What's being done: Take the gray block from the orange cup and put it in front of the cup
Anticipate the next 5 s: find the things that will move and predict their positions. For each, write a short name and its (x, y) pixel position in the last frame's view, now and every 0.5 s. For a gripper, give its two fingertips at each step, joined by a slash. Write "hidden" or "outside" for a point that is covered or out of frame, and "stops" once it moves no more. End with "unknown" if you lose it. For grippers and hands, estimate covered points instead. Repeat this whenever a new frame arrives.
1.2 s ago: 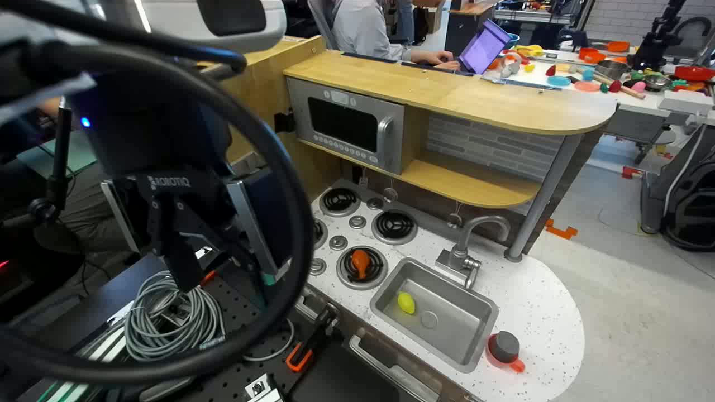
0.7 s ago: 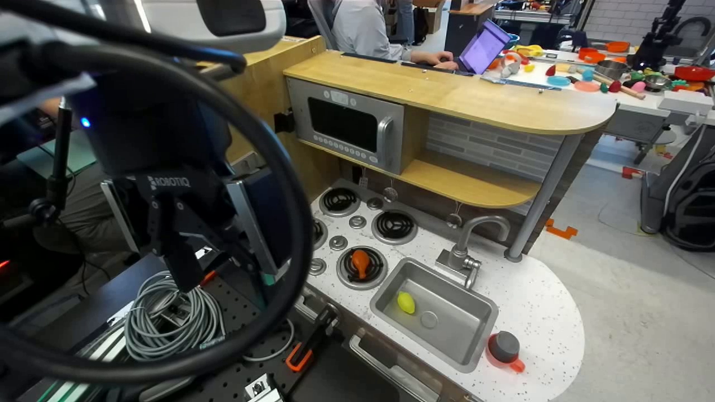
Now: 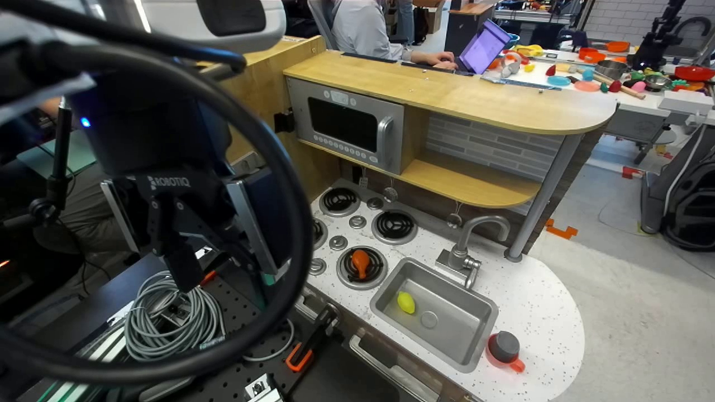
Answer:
gripper: (277, 305)/(199, 289) (287, 307)/(209, 290) (378, 346)/(293, 307) outside/(398, 364) outside outside outside outside/(503, 375) (556, 380)/(502, 345) (540, 365)/(490, 335) (534, 359)/(486, 332)

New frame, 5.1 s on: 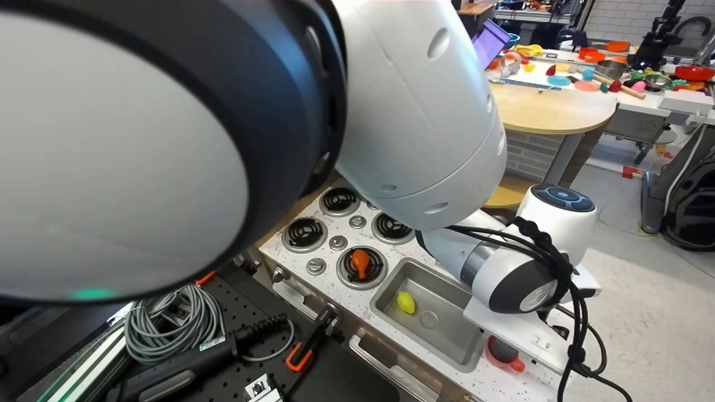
gray cylindrical block: (504, 347) (505, 347) (515, 348) (522, 349) (534, 334) (538, 316) (532, 320) (530, 326) (532, 327) (532, 327) hidden
gripper: (534, 359)/(486, 332) (527, 355)/(492, 335) (529, 349)/(510, 339) (540, 350)/(520, 339) (555, 333)/(534, 322) (560, 312)/(540, 302) (545, 321)/(528, 311) (560, 328)/(530, 311) (624, 354)/(561, 322) (649, 393)/(567, 350) outside/(493, 360)

